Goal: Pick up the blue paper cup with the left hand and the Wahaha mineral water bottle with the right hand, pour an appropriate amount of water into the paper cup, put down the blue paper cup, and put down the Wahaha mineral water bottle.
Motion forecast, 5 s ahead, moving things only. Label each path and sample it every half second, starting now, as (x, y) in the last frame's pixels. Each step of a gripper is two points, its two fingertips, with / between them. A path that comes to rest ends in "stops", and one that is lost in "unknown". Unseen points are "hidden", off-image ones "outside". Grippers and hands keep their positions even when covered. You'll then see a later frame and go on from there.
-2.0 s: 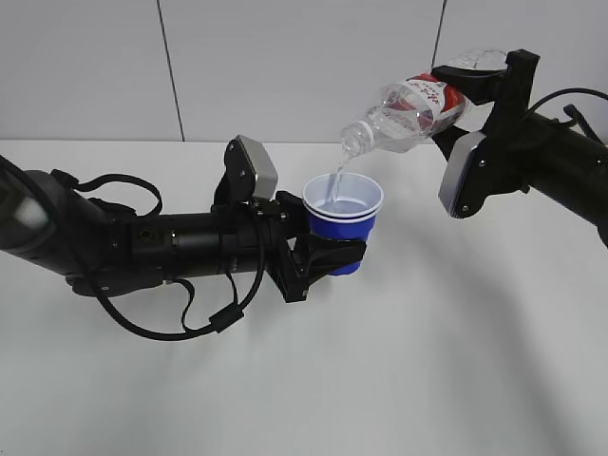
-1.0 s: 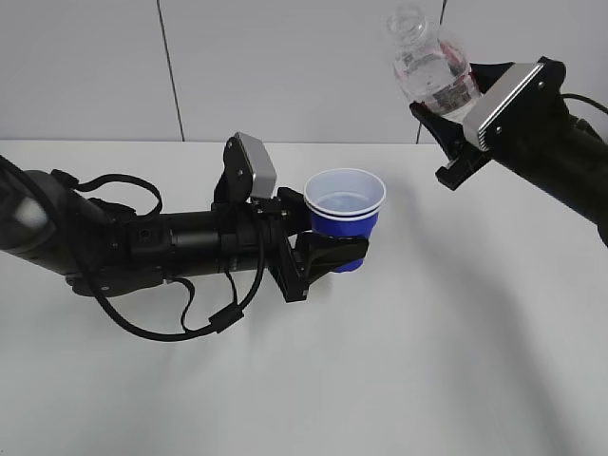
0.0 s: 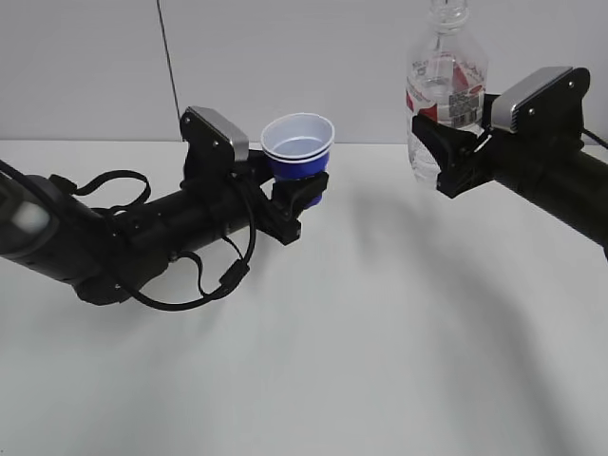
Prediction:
blue paper cup: (298, 160) (224, 164) (192, 173) (172, 191) (175, 201) (176, 202) (180, 204) (182, 205) stops
clear water bottle with red label: (445, 96) (491, 113) (493, 138) (495, 137) (494, 137) (491, 138) stops
robot's left gripper: (298, 159)/(325, 177) (214, 170)/(246, 180) (180, 180)/(214, 187) (162, 200)/(194, 202) (165, 209)/(197, 212) (166, 210)/(198, 213) (168, 211)/(206, 216) (173, 211)/(211, 217) (174, 217)/(212, 223) (173, 212)/(212, 219) (173, 220)/(213, 227)
robot's right gripper: (423, 121)/(457, 97) (464, 132)/(503, 120) (464, 154)/(503, 144) (465, 152)/(504, 142) (465, 153)/(503, 142) (462, 154)/(500, 143) stops

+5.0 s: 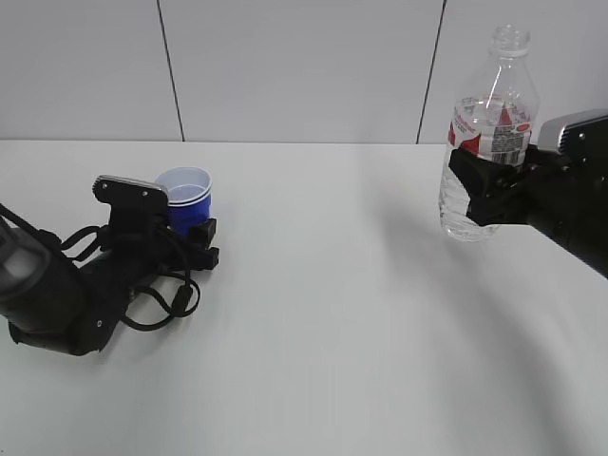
clear water bottle with red label: (487, 139) (487, 139) (490, 138) (492, 137) (493, 137) (488, 139) (482, 141) (457, 151) (443, 156) stops
robot's left gripper: (173, 220)/(213, 227) (143, 243)/(185, 253) (96, 186)/(141, 198) outside/(48, 147) outside outside stops
robot's right gripper: (458, 156)/(496, 144) (458, 156)/(496, 144) (460, 155)/(498, 143) (463, 154)/(501, 143) (463, 153)/(502, 143) (458, 156)/(495, 144) (457, 155)/(494, 143) (436, 151)/(470, 141) (423, 173)/(455, 164) (425, 177)/(456, 168) (415, 182)/(456, 170)

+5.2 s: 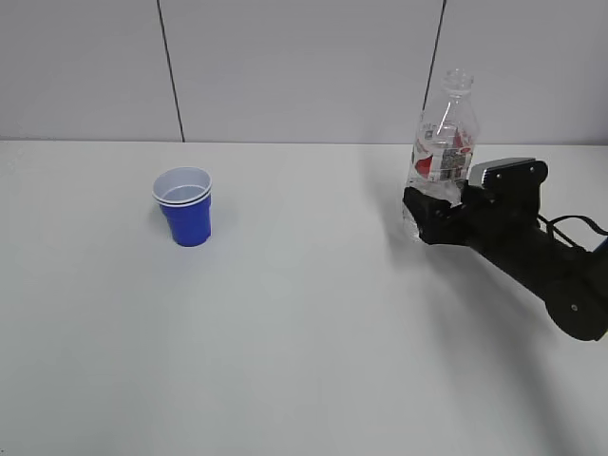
robot's right gripper: (412, 195)/(454, 184) (418, 209)/(462, 197) (443, 219)/(488, 206) (480, 169)/(531, 152) (589, 143)/outside outside outside stops

